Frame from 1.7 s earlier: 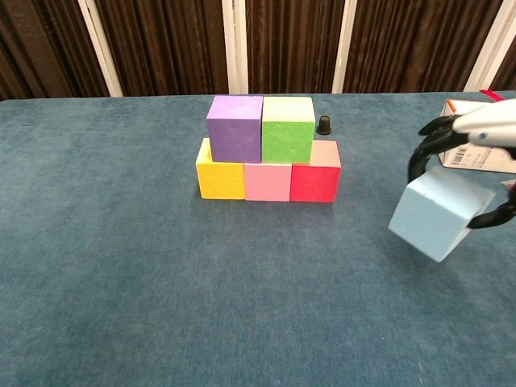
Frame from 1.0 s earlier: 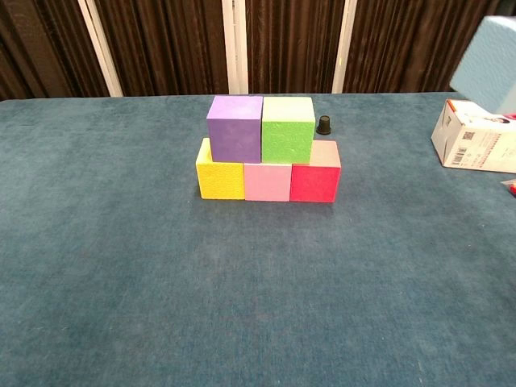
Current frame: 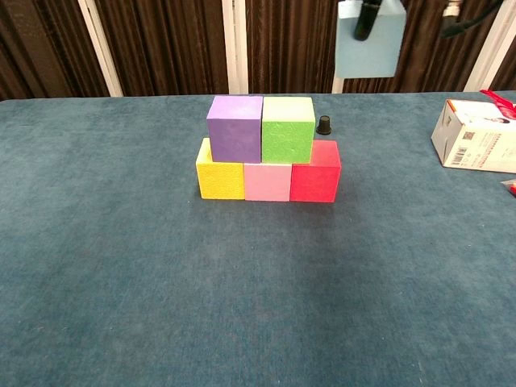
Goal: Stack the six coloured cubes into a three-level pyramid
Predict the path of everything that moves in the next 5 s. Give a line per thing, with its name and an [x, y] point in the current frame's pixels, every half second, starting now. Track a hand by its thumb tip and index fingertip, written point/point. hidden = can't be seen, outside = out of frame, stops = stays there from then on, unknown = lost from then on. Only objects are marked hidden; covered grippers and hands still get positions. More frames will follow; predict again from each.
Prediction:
light blue cube: [370, 38] [367, 44] [358, 64] [329, 57] [300, 62] [279, 72] [259, 73] [255, 81] [256, 81] [256, 81] [256, 73]
black and white robot hand: [360, 36]/[373, 19] [357, 44]/[371, 25] [349, 65]/[362, 45] [319, 56]/[333, 37] [290, 61]/[308, 43] [268, 71]/[289, 53] [248, 73]/[271, 55] [244, 81]/[268, 63] [246, 81]/[269, 63] [247, 81]/[269, 63] [245, 73]/[269, 55]

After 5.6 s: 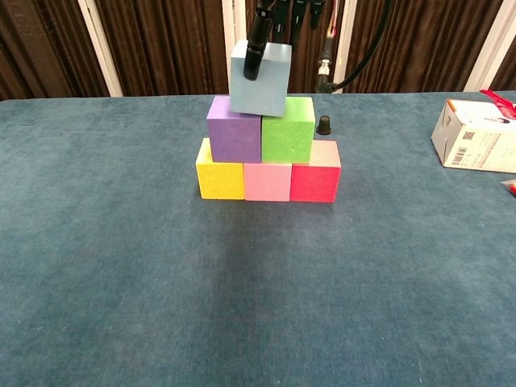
light blue cube: [260, 77] [263, 78] [265, 80] [268, 79] [268, 80] [269, 81] [270, 80] [270, 80] [272, 79] [271, 78] [268, 78]
black and white robot hand: [250, 77]/[272, 59] [253, 77]/[276, 60] [255, 80]/[277, 62] [258, 78]/[279, 61] [258, 80]/[279, 61] [259, 82]/[279, 62] [261, 81]/[281, 61] [262, 81]/[281, 61] [264, 79]/[281, 60] [261, 78]/[279, 60] [261, 76]/[278, 58]

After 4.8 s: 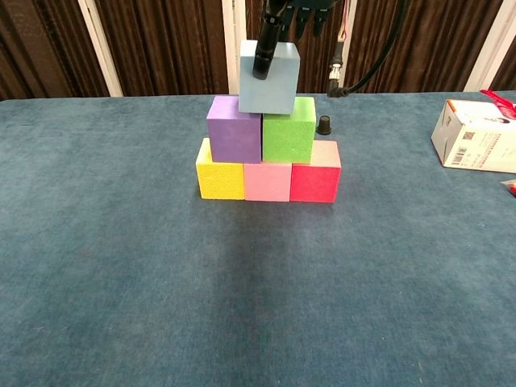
black and white robot hand: [260, 76]/[277, 58] [263, 77]/[281, 59] [264, 77]/[282, 58] [269, 70]/[287, 50] [284, 40]/[305, 28] outside outside outside outside outside outside

